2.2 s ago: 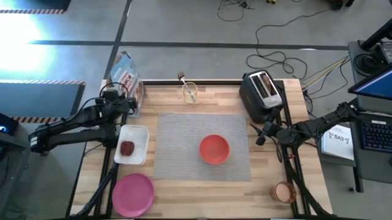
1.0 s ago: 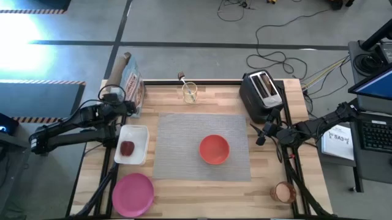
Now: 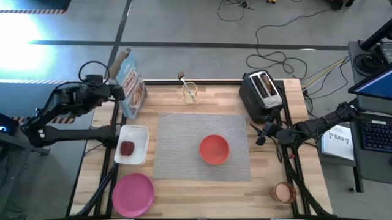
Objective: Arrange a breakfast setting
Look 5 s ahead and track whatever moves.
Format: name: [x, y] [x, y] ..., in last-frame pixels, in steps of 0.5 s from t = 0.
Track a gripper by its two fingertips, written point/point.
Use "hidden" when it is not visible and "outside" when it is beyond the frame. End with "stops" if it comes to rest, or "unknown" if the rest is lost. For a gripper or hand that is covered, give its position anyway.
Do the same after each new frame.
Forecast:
robot's left gripper: [112, 85]/[120, 85] [110, 86]/[119, 86] [117, 87]/[125, 89] [135, 95]/[141, 98] [151, 121]/[155, 127] [152, 150]/[157, 156] [154, 171]/[161, 176] [153, 186]/[161, 190] [151, 194]/[159, 198] [149, 197]/[157, 200] [152, 199]/[155, 200]

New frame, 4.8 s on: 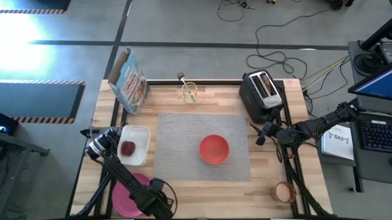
pink plate: [133, 195] [136, 194] [153, 180] [172, 164] [179, 149] [183, 136] stops
robot's left gripper: [150, 198]/[156, 201] [155, 201]/[155, 202] [176, 202]/[176, 202] [185, 177]/[185, 177] [183, 163]/[183, 163] [187, 150]/[187, 150] [189, 149]/[189, 150] [189, 148]/[191, 152] [182, 143]/[185, 149] [171, 144]/[175, 150] [195, 153]/[197, 160]

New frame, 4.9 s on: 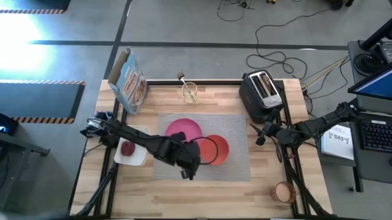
robot's left gripper: [191, 152]/[193, 159] [210, 156]/[210, 164] [206, 172]/[205, 180] [200, 164]/[198, 172] [192, 156]/[192, 164] [197, 163]/[197, 171] [197, 163]/[196, 171] [197, 161]/[197, 169] [196, 161]/[195, 169] [194, 164]/[193, 172] [189, 165]/[187, 173]
robot's right gripper: [250, 124]/[254, 117] [250, 124]/[254, 117] [250, 124]/[254, 117] [252, 121]/[255, 114] [248, 132]/[250, 124] [246, 134]/[247, 126] [246, 123]/[248, 115] [246, 119]/[248, 113] [248, 130]/[253, 126] [254, 151]/[261, 146] [261, 179]/[269, 175]

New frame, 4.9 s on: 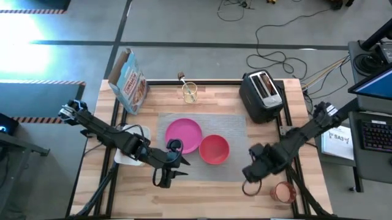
brown translucent cup: [283, 193] hidden hidden hidden hidden hidden hidden hidden [228, 118] hidden hidden
robot's left gripper: [190, 166]/[188, 174] [188, 166]/[185, 174] [187, 167]/[185, 175] [187, 167]/[185, 175] [187, 166]/[185, 174] [187, 166]/[185, 173] [185, 162]/[182, 169] [183, 151]/[182, 158] [183, 157]/[182, 164] stops
robot's right gripper: [257, 173]/[265, 169] [267, 197]/[277, 195] [271, 196]/[280, 194] [273, 194]/[279, 192] [276, 191]/[277, 190] [273, 191]/[273, 191] [259, 169]/[259, 169] [240, 135]/[240, 135] [215, 121]/[215, 121] [215, 120]/[215, 120] [218, 123]/[218, 123]

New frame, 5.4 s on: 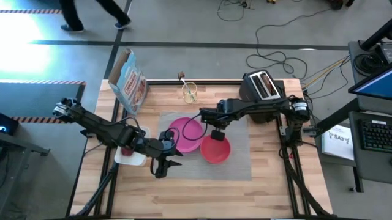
white rectangular tray: [133, 145] [133, 145] [133, 145] [133, 145] [133, 145] [133, 145] [133, 146] [133, 146] [134, 150] [141, 157] [161, 166]
robot's left gripper: [182, 156]/[181, 164] [183, 156]/[182, 163] [182, 156]/[182, 163] [182, 156]/[181, 163] [180, 156]/[179, 163] [146, 152]/[149, 158] [139, 164]/[142, 169] [138, 165]/[141, 170] [140, 170]/[140, 170] [144, 177]/[144, 177] [153, 186]/[153, 186]
robot's right gripper: [219, 122]/[219, 122] [223, 123]/[223, 123] [222, 125]/[222, 125] [221, 126]/[222, 123] [214, 121]/[215, 118] [206, 125]/[207, 122] [206, 129]/[207, 126] [206, 129]/[207, 126] [207, 129]/[207, 126] [207, 129]/[207, 126] [201, 139]/[199, 135]

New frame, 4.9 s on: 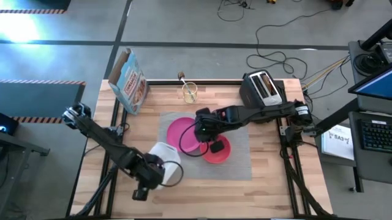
white rectangular tray: [159, 166] [170, 168] [181, 170] [186, 171] [187, 169] [186, 168] [186, 167] [195, 172] [213, 178] [235, 185] [253, 190]
dark red apple: hidden hidden [184, 167] [185, 166] [187, 164] [187, 161] [189, 160] [200, 166] [219, 173] [241, 182] [258, 189]
robot's left gripper: [152, 185]/[152, 185] [160, 186]/[160, 186] [168, 190]/[168, 190] [170, 191]/[170, 191] [172, 187]/[172, 187] [173, 186]/[172, 186] [176, 183]/[172, 188] [180, 183]/[174, 190] [181, 177]/[175, 185] [178, 177]/[173, 185] [177, 176]/[171, 183]
robot's right gripper: [202, 135]/[201, 132] [206, 150]/[203, 146] [206, 161]/[202, 158] [207, 167]/[204, 165] [209, 171]/[207, 170] [209, 172]/[209, 172] [208, 172]/[208, 172] [216, 181]/[216, 181] [229, 192]/[229, 192] [245, 208]/[245, 208] [257, 215]/[257, 215]

